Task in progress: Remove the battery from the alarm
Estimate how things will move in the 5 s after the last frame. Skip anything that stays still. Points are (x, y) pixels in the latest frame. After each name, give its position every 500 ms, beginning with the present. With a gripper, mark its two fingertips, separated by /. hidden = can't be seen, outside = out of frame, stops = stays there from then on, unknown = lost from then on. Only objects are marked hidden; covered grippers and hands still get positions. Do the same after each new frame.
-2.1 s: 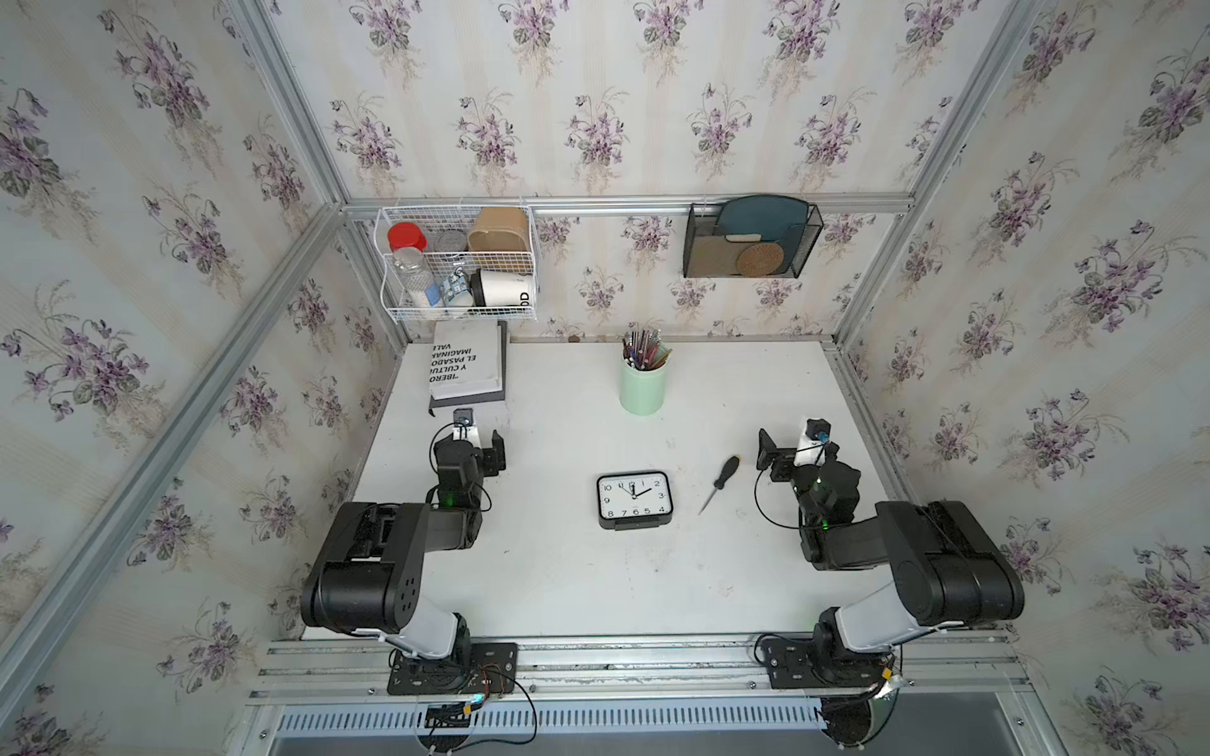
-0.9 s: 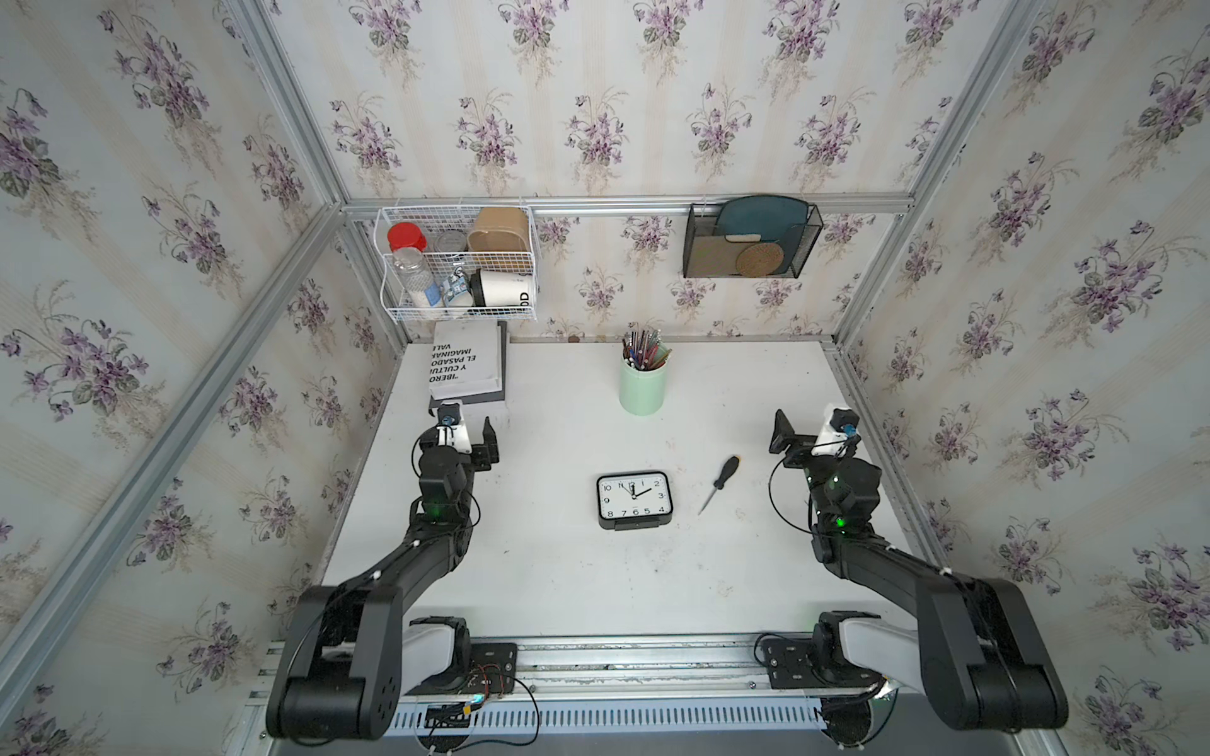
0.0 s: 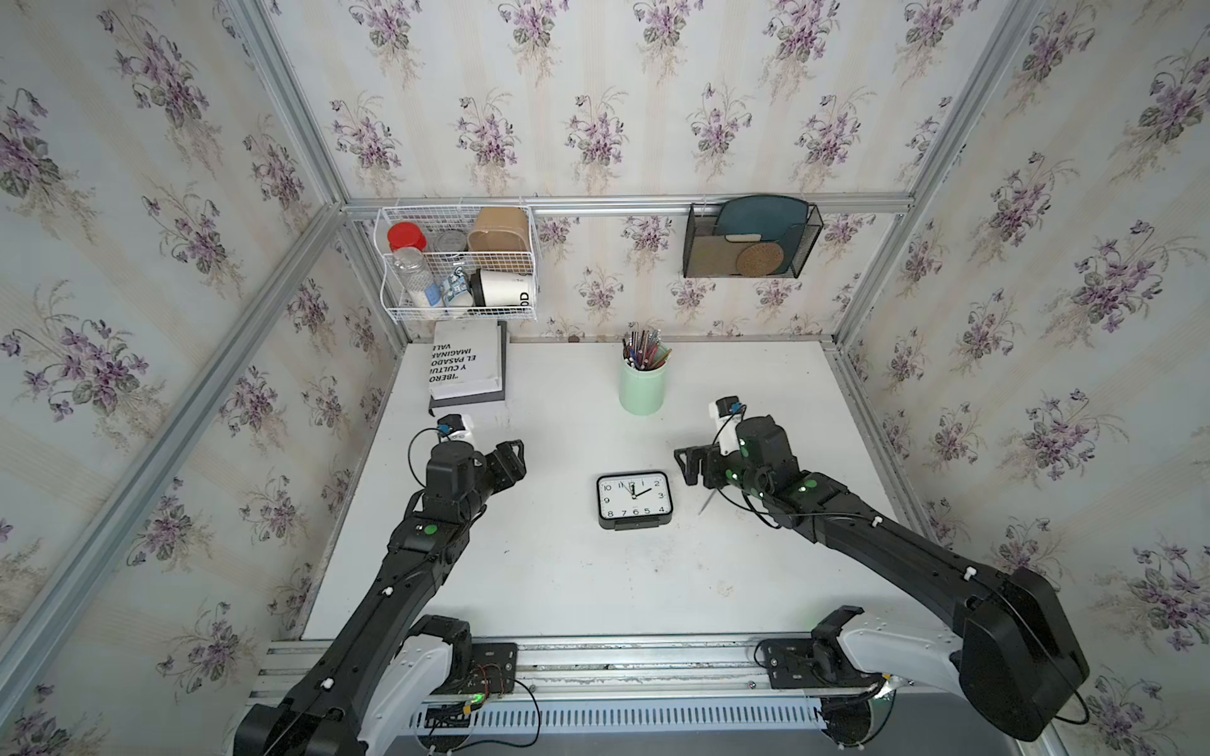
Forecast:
black alarm clock: (633, 499) (633, 499) (601, 501) (598, 499) stops
robot's left gripper: (490, 457)/(520, 443) (519, 488)/(548, 478) (518, 489)/(547, 479) (514, 502)/(542, 489) (517, 500)/(544, 487) (533, 506)/(558, 494) (541, 503)/(564, 493) (542, 499)/(564, 489) (546, 497)/(567, 488) stops
robot's right gripper: (675, 454)/(716, 446) (638, 515)/(675, 500) (605, 527)/(641, 506) (609, 524)/(637, 487) (607, 528)/(628, 486) (612, 513)/(628, 470) (615, 520)/(625, 476) (614, 505)/(624, 461) (598, 476)/(628, 461) (591, 473)/(620, 480) (608, 470)/(639, 481)

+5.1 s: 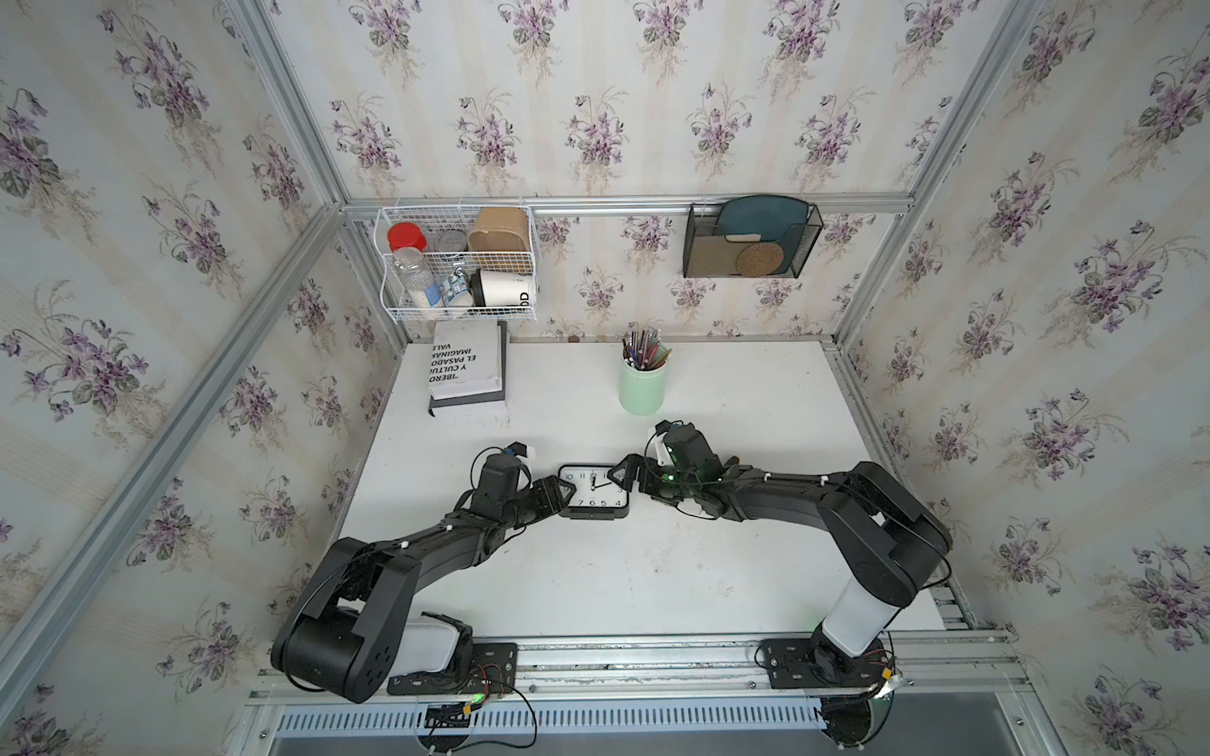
robot's left gripper: (555, 498)/(575, 489) (563, 502)/(583, 492) (562, 493)/(583, 483) (565, 494)/(584, 485) (564, 483)/(584, 475) (559, 503)/(580, 494) (565, 489)/(583, 481) (568, 476)/(586, 469) (569, 468)/(587, 461) stops
robot's right gripper: (608, 475)/(640, 487) (603, 481)/(631, 492) (601, 480)/(626, 491) (607, 478)/(631, 493) (610, 488)/(641, 497) (632, 502)/(665, 476) (638, 515)/(659, 476) (632, 517)/(648, 477) (615, 520)/(632, 482) (597, 528)/(623, 494) (590, 536)/(621, 507)

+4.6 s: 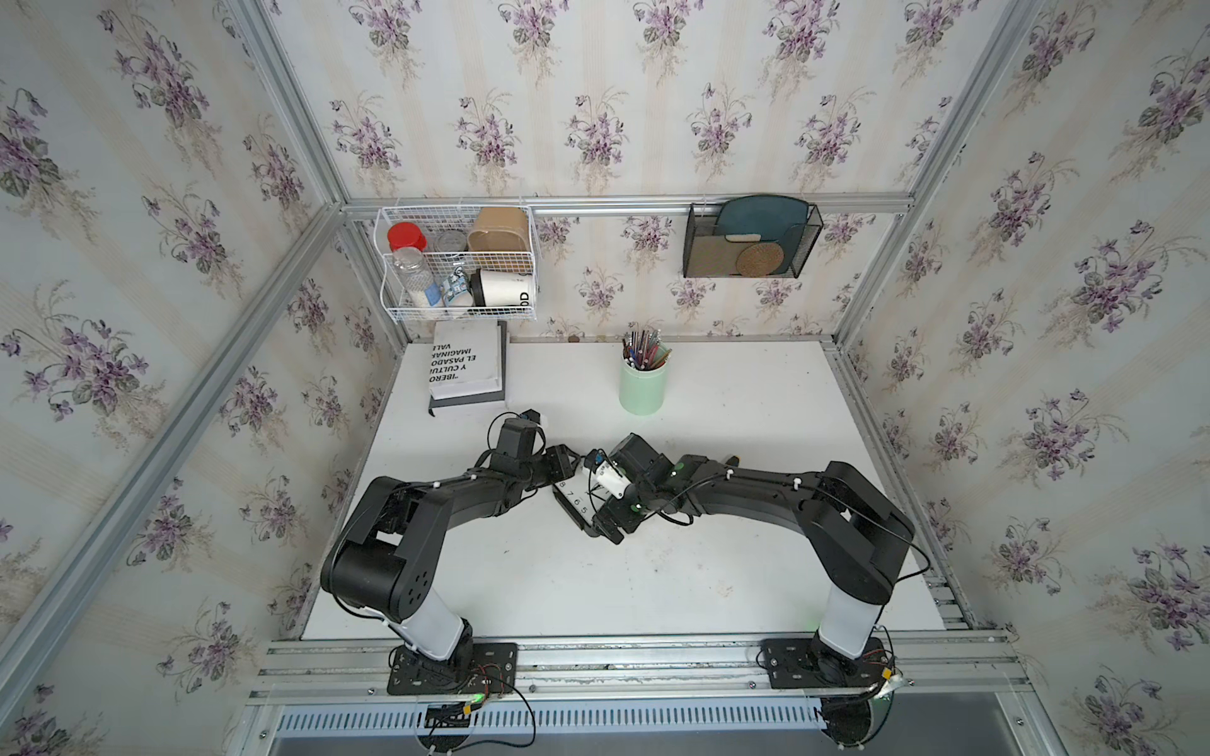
robot's left gripper: (563, 466)/(580, 459) (564, 467)/(581, 460) (560, 470)/(578, 462) (541, 485)/(566, 476) (546, 515)/(569, 507) (553, 536)/(579, 529) (563, 547)/(585, 540) (572, 531)/(584, 527) (574, 525)/(582, 523) (570, 514)/(579, 513) (541, 495)/(560, 490)
robot's right gripper: (594, 530)/(621, 496) (589, 538)/(620, 509) (577, 542)/(612, 515) (574, 547)/(614, 523) (576, 534)/(614, 518) (591, 526)/(621, 519) (588, 530)/(612, 526) (596, 522)/(618, 522) (600, 516)/(623, 516) (602, 504)/(630, 502) (583, 520)/(627, 510)

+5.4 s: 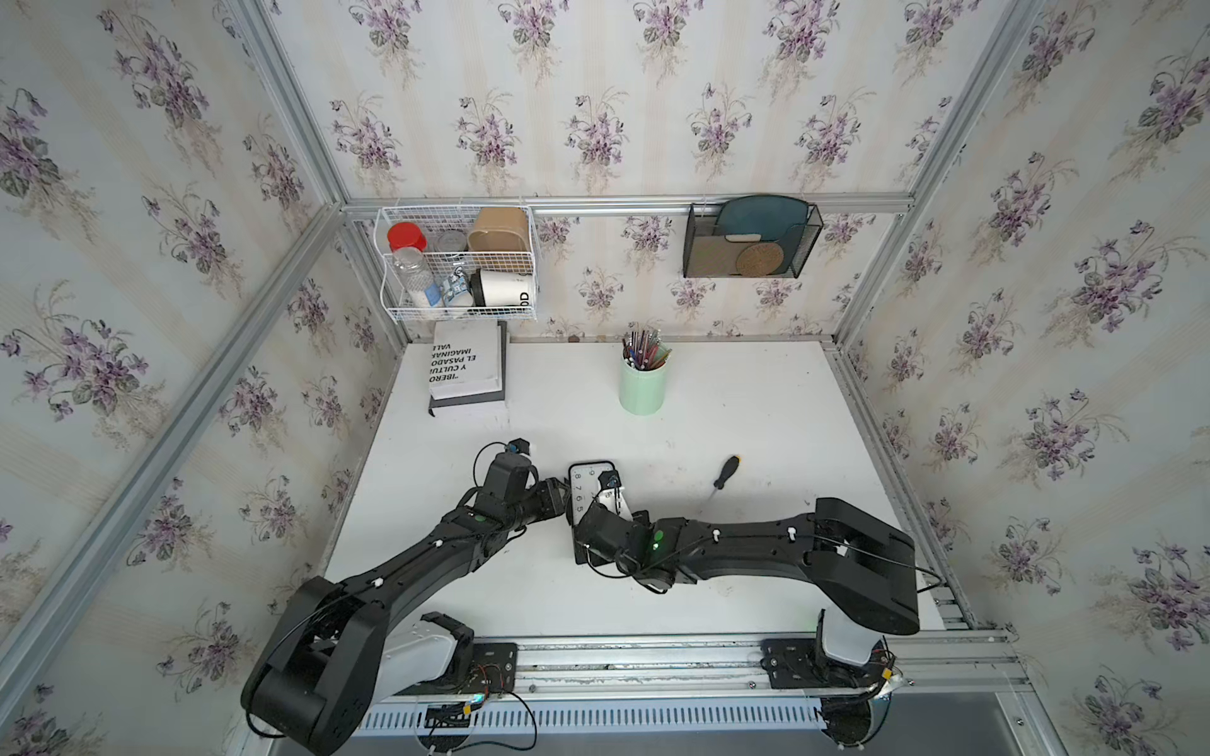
robot's left gripper: (549, 495)/(568, 490) (566, 495)/(582, 490) (575, 497)/(588, 493) (571, 491)/(589, 486) (566, 504)/(600, 504) (587, 506)/(624, 511) (573, 505)/(610, 509) (581, 504)/(617, 510) (568, 507)/(604, 512) (574, 508)/(607, 510) (585, 507)/(615, 509)
robot's right gripper: (577, 531)/(623, 521) (571, 532)/(618, 522) (577, 527)/(624, 519) (586, 528)/(632, 520) (627, 479)/(669, 479) (653, 467)/(689, 471) (632, 459)/(663, 464) (606, 446)/(635, 450) (606, 463)/(632, 466) (606, 487)/(629, 490) (611, 491)/(633, 500)

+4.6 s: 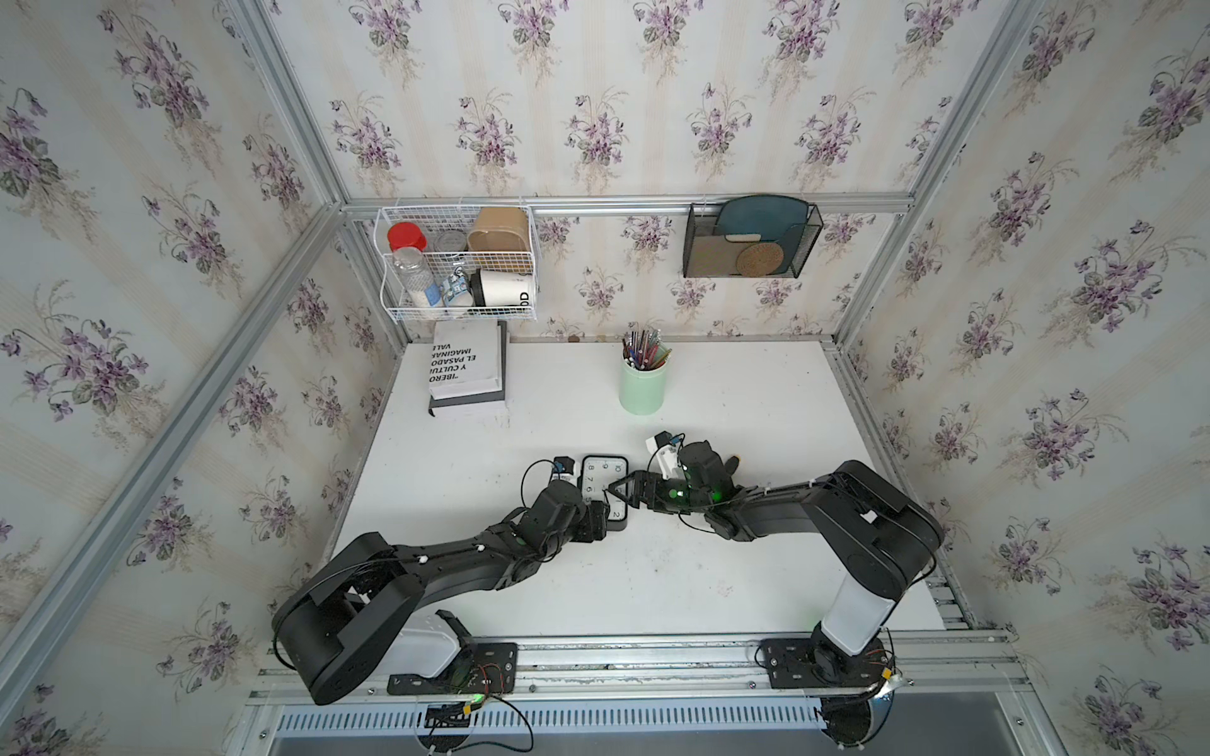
black alarm clock: (603, 491) (613, 489) (622, 488) (626, 487) (620, 484) (624, 485) (636, 490) (637, 491) (636, 493) (639, 482) (649, 465)
robot's left gripper: (576, 508)/(608, 508) (586, 507)/(615, 508) (595, 491)/(623, 493) (599, 487)/(627, 489) (594, 480)/(623, 482) (605, 477)/(634, 480) (623, 486)/(652, 493) (603, 485)/(638, 499) (620, 494)/(650, 515) (624, 487)/(639, 501) (635, 469)/(644, 487)
robot's right gripper: (610, 489)/(634, 494) (612, 491)/(634, 501) (621, 488)/(638, 507) (629, 497)/(640, 510) (623, 497)/(631, 507) (629, 501)/(637, 511) (649, 506)/(661, 520) (664, 480)/(682, 492) (670, 470)/(693, 482) (676, 456)/(700, 474) (669, 433)/(686, 464)

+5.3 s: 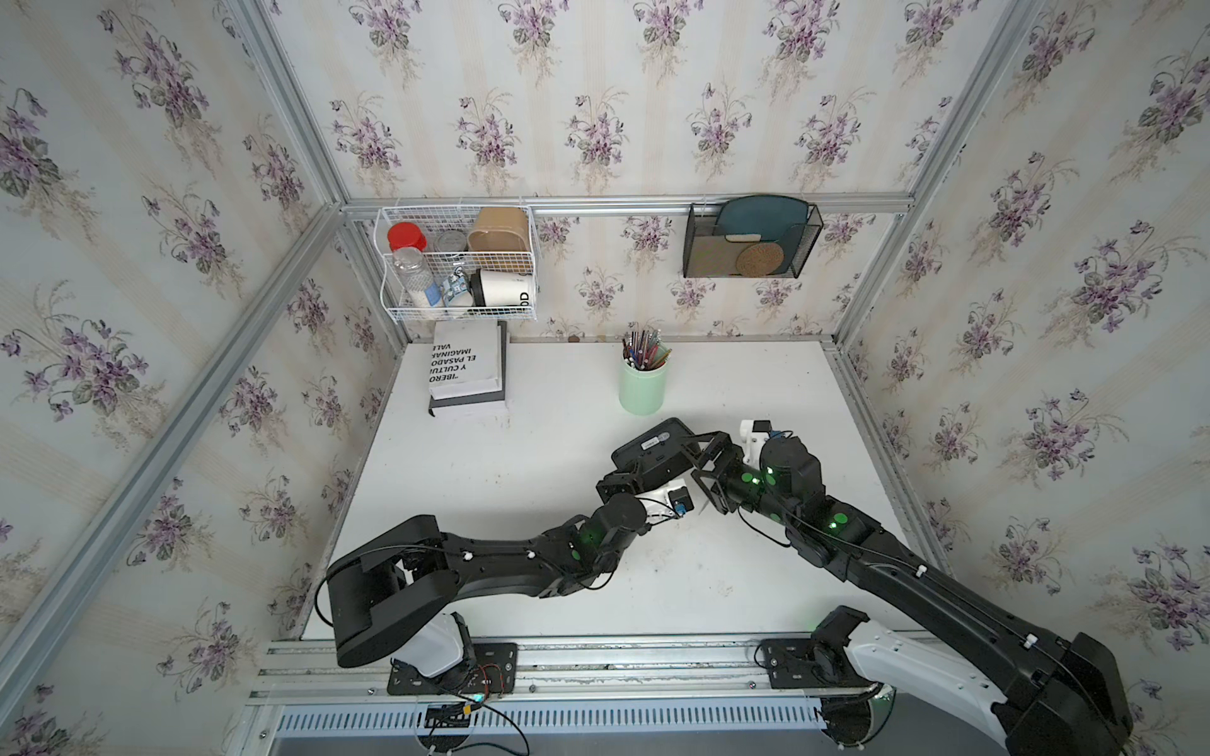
black alarm clock: (656, 455) (661, 453) (668, 450) (687, 435) (703, 423) (698, 419) (694, 415) (691, 412) (678, 411) (638, 425) (633, 467)
robot's left gripper: (639, 460)/(646, 476) (646, 456)/(653, 472) (648, 457)/(654, 474) (622, 450)/(647, 484) (589, 445)/(618, 466) (615, 436)/(627, 450) (647, 432)/(653, 449) (660, 422)/(665, 430) (642, 413)/(645, 419) (607, 423)/(616, 423) (605, 466)/(617, 465)
robot's right gripper: (678, 440)/(693, 472) (675, 439)/(687, 467) (677, 444)/(682, 459) (701, 433)/(705, 445) (716, 429)/(715, 430) (711, 433)/(707, 430) (707, 426)/(703, 425) (705, 423)/(702, 423) (703, 426)/(708, 425) (667, 446)/(704, 433) (645, 486)/(688, 453)

